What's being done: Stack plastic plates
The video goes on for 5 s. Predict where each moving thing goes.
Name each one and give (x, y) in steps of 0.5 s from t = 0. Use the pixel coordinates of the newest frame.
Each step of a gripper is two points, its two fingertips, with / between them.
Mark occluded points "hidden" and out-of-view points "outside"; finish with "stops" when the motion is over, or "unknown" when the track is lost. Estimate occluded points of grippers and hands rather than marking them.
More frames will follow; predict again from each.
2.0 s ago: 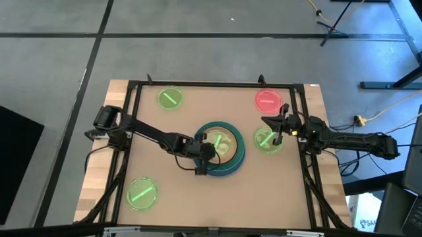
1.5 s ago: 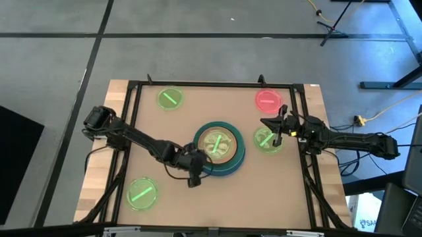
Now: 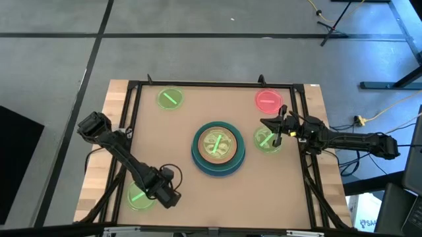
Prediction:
large translucent green plate: (142, 194) (142, 193) (142, 193) (147, 186) (165, 173) (193, 155) (212, 144) (216, 142) stops
robot's left gripper: (163, 193)/(167, 196) (158, 194)/(162, 196) (154, 194)/(158, 197) (157, 195)/(157, 195) (173, 185)/(173, 185) (189, 168)/(189, 168) (208, 158)/(208, 158) (212, 154)/(212, 155) (212, 152)/(213, 157) (198, 137)/(199, 142) (174, 117)/(177, 121)

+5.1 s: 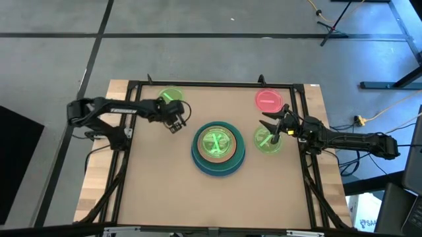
translucent green plate: (170, 99) (170, 98) (178, 101) (210, 119) (217, 142) stops
translucent green plate: (268, 140) (268, 140) (268, 140) (268, 140) (268, 140) (268, 140) (268, 140) (268, 139) (263, 134) (241, 135) (220, 141)
robot's left gripper: (172, 114)/(174, 117) (174, 107)/(176, 111) (178, 108)/(178, 108) (212, 131)/(212, 131) (217, 156)/(217, 156) (213, 153)/(212, 156) (216, 167)/(216, 171) (216, 168)/(215, 172) (216, 169)/(215, 174) (207, 168)/(207, 172) (197, 165)/(198, 170)
robot's right gripper: (260, 120)/(262, 113) (260, 120)/(262, 113) (260, 120)/(262, 114) (260, 120)/(262, 114) (258, 126)/(260, 120) (258, 134)/(258, 128) (255, 144)/(256, 138) (256, 150)/(258, 144) (255, 145)/(255, 144) (240, 141)/(240, 141) (222, 154)/(222, 154)

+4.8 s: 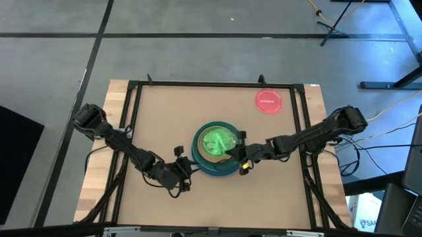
translucent pink plate: (268, 101) (268, 101) (268, 101) (268, 101) (272, 101) (262, 102) (246, 114) (228, 129) (217, 139) stops
robot's left gripper: (199, 164)/(200, 169) (197, 165)/(198, 169) (198, 165)/(199, 169) (198, 164)/(199, 169) (198, 164)/(199, 169) (198, 164)/(199, 169) (198, 164)/(198, 169) (198, 165)/(199, 170) (198, 167)/(199, 171) (205, 151)/(205, 155) (195, 134)/(195, 134)
robot's right gripper: (226, 151)/(226, 151) (221, 157)/(221, 154) (242, 127)/(245, 119) (258, 112)/(262, 106) (261, 107)/(263, 105) (257, 108)/(258, 108) (235, 126)/(235, 126) (223, 152)/(223, 152) (222, 156)/(222, 153) (238, 151)/(237, 144) (253, 133)/(253, 132)

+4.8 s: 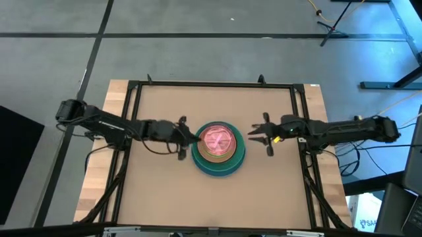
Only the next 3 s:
robot's left gripper: (202, 141)/(202, 142) (184, 129)/(184, 129) (174, 127)/(174, 127) (171, 126)/(171, 126) (166, 125)/(167, 125) stops
robot's right gripper: (248, 140)/(248, 135) (257, 129)/(257, 129) (264, 128)/(264, 128) (266, 124)/(266, 124) stops

